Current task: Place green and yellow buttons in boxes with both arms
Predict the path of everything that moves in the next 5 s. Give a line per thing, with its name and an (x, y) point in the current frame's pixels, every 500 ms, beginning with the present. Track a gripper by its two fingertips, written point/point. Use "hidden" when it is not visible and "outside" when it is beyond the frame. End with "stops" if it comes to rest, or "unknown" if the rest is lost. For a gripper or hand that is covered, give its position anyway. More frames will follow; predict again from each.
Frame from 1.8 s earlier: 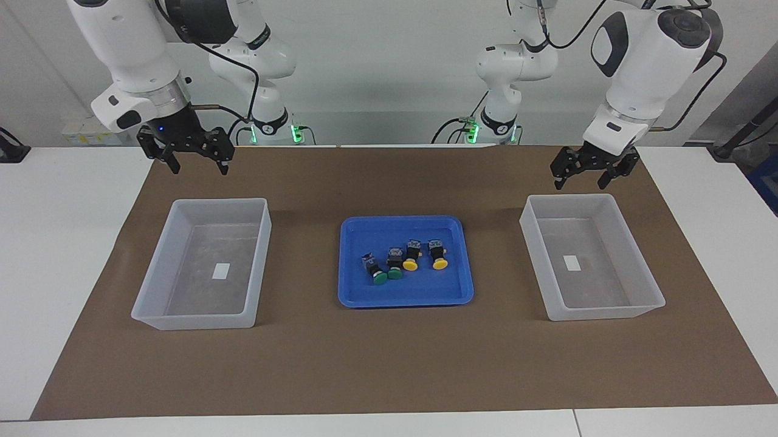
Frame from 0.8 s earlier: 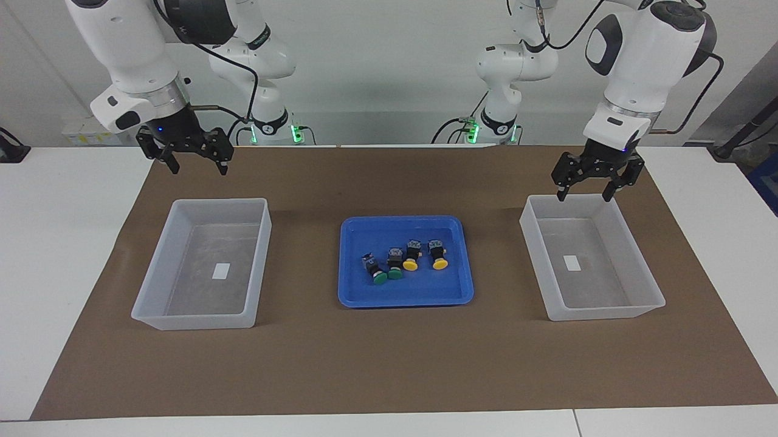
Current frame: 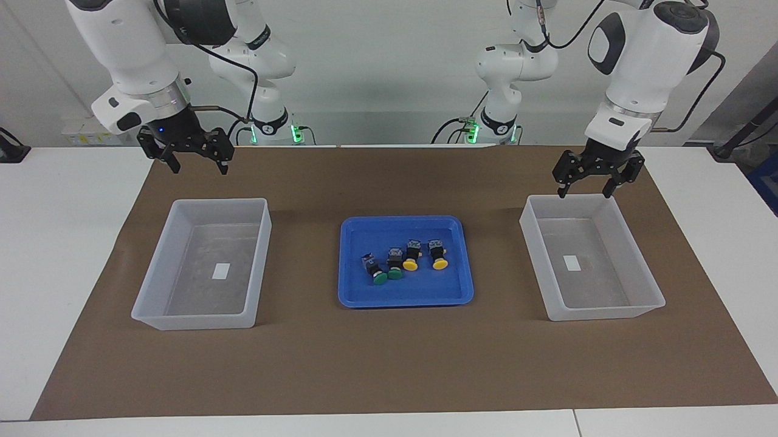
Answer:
green button: (374, 269) (374, 269) (374, 269) (374, 269) (374, 269) (374, 269) (374, 269) (370, 269) (341, 268) (272, 265) (212, 273)
robot's left gripper: (563, 196)/(604, 196) (563, 196)/(604, 196) (562, 195)/(603, 195) (553, 195)/(592, 195) (507, 205)/(542, 203) (477, 223)/(511, 221) (460, 232)/(491, 229) (454, 234)/(482, 232) (433, 243)/(460, 242) (423, 252)/(446, 252) (428, 255)/(442, 255)
robot's right gripper: (178, 169)/(222, 171) (209, 192)/(253, 192) (257, 226)/(299, 223) (316, 247)/(355, 241) (336, 261)/(372, 253) (343, 264)/(375, 252) (353, 265)/(381, 254) (363, 266)/(373, 262) (338, 261)/(350, 258) (264, 256)/(277, 255) (207, 260)/(219, 261)

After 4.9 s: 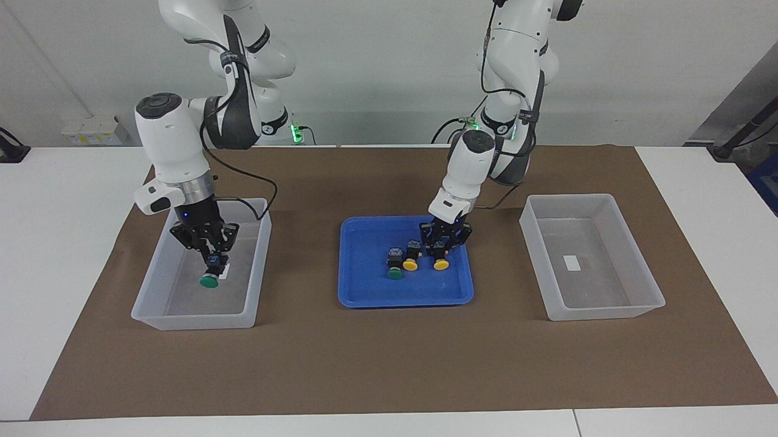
green button: (213, 272) (204, 283) stops
yellow button: (440, 255) (440, 256) (461, 260) (515, 266) (555, 266) (568, 264) (567, 255) (561, 255) stops
robot's left gripper: (427, 255)/(443, 254) (429, 256)/(442, 255) (448, 258)/(462, 256) (507, 262)/(521, 259) (555, 261)/(569, 259) (558, 252)/(571, 251) (550, 251)/(564, 250) (552, 251)/(581, 248) (566, 238)/(598, 236) (526, 241)/(556, 237) (522, 244)/(552, 239)
robot's right gripper: (209, 260)/(222, 261) (201, 272)/(213, 274) (203, 278)/(215, 280) (190, 271)/(220, 275) (192, 247)/(232, 250) (217, 244)/(257, 247) (263, 234)/(303, 237) (317, 237)/(356, 236) (348, 256)/(386, 253) (368, 275)/(397, 273) (375, 270)/(402, 269)

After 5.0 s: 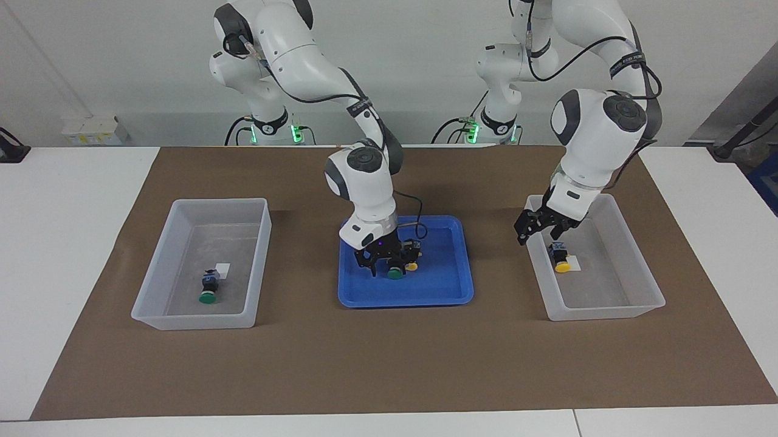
green button: (395, 263) (393, 263) (380, 262) (312, 259) (226, 259) (199, 267) (183, 274) (187, 279) stops
yellow button: (412, 256) (413, 252) (413, 249) (413, 249) (413, 249) (413, 249) (413, 249) (412, 250) (411, 250) (433, 259) (491, 258)
robot's left gripper: (522, 244)/(552, 239) (524, 246)/(554, 241) (519, 247)/(548, 242) (472, 246)/(502, 244) (438, 239)/(468, 239) (407, 238)/(435, 239) (396, 239)/(423, 240) (398, 241)/(418, 242) (402, 243)/(416, 244) (420, 253)/(434, 252) (475, 247)/(489, 243)
robot's right gripper: (375, 270)/(402, 268) (380, 266)/(396, 265) (357, 260)/(373, 260) (276, 250)/(293, 251) (208, 259)/(226, 259) (188, 267)/(205, 267) (178, 274)/(195, 274) (174, 274)/(197, 274) (171, 260)/(209, 259) (210, 232)/(248, 233) (192, 192)/(234, 193)

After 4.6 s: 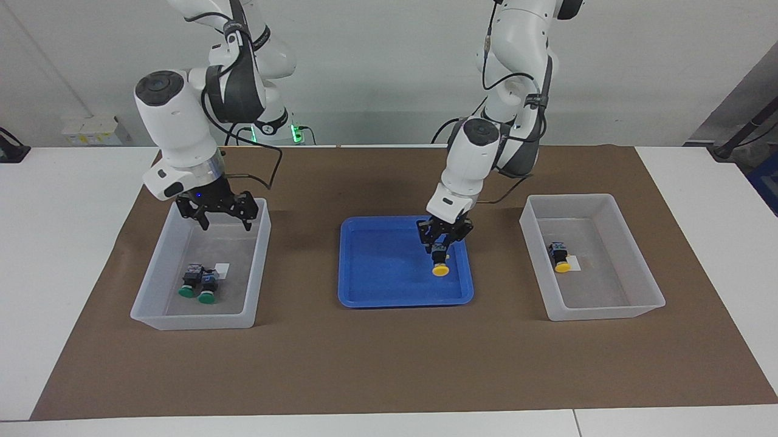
yellow button: (439, 261) (502, 258) (569, 259) (597, 254) (592, 249) (583, 246) (578, 248) stops
robot's left gripper: (428, 252)/(442, 251) (487, 247)/(501, 243) (552, 249)/(566, 246) (586, 243)/(600, 241) (570, 236)/(583, 234) (566, 241)/(579, 238) (565, 242)/(584, 238) (582, 230)/(603, 227) (579, 211)/(602, 209) (583, 181)/(612, 179) (577, 178)/(615, 174)
robot's right gripper: (207, 225)/(246, 226) (192, 185)/(234, 187) stops

